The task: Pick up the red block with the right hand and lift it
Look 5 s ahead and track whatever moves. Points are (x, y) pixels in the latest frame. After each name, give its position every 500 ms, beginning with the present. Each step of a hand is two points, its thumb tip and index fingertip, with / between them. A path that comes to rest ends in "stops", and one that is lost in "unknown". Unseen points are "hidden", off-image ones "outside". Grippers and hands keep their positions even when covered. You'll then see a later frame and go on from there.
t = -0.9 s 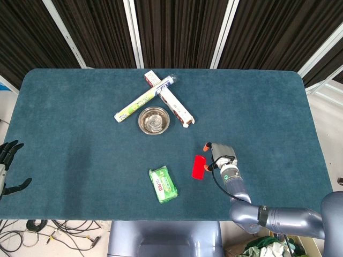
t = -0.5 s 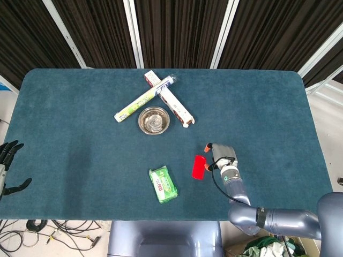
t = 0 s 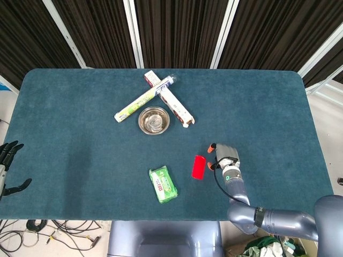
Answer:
flat red block: (199, 167) (199, 167) (199, 167) (199, 167) (199, 167) (199, 167) (199, 167) (199, 169) (199, 169) (196, 171) (195, 148)
right robot hand: (208, 163)/(209, 152) (204, 162)/(205, 154) (203, 163)/(203, 155) (201, 165)/(201, 159) (200, 163)/(200, 158) (201, 162)/(202, 157) (202, 161)/(203, 157) (201, 162)/(202, 160) (200, 161)/(202, 159) (196, 165)/(196, 163) (202, 147)/(203, 145)

